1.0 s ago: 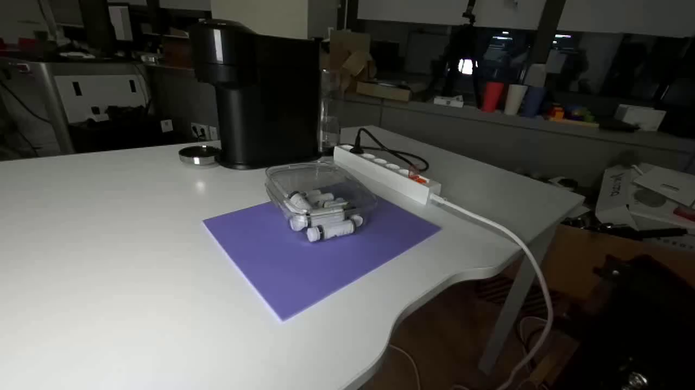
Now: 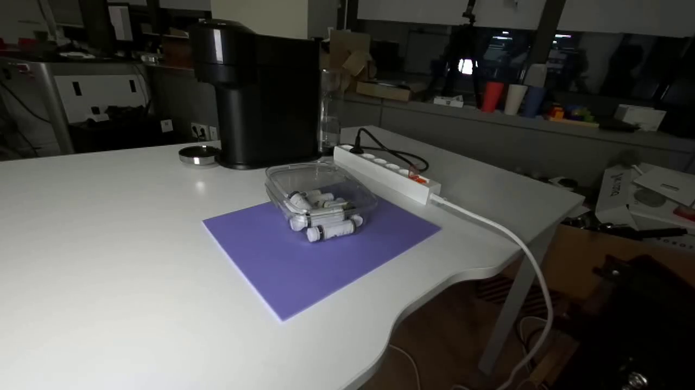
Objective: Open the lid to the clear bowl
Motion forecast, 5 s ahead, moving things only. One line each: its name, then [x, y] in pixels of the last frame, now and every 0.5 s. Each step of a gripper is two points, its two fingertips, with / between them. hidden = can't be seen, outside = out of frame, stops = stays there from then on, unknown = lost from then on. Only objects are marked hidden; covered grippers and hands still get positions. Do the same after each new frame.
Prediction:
gripper: outside outside outside [468, 11]/outside [424, 57]/[386, 54] [379, 93]/[345, 92] [379, 109]/[347, 109] [377, 136]/[350, 142] [367, 139]/[342, 147] [348, 155]/[330, 161] [346, 156]/[329, 161]

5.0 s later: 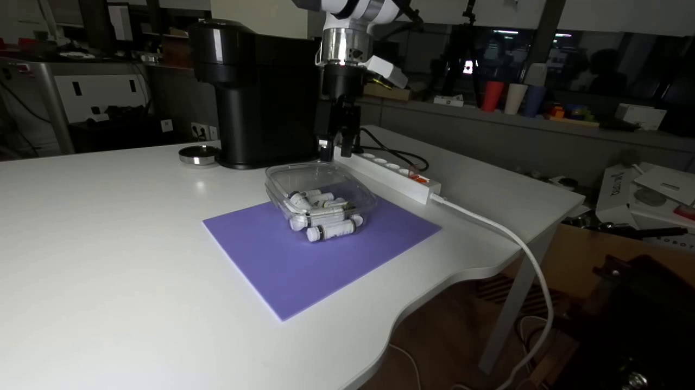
clear plastic lid: [318, 187] [318, 187] [318, 187] [315, 187] [311, 180] [315, 176] [301, 170] [287, 164] [273, 158] [241, 165] [227, 172]
gripper: [346, 156]/[329, 161] [343, 155]/[325, 160] [337, 158]/[319, 161] [331, 162]/[313, 162] [326, 163]/[310, 161] [315, 153]/[301, 149] [301, 149]/[285, 141] [303, 153]/[273, 139] [267, 152]/[231, 144] [226, 141]/[182, 138] [188, 111]/[134, 110]

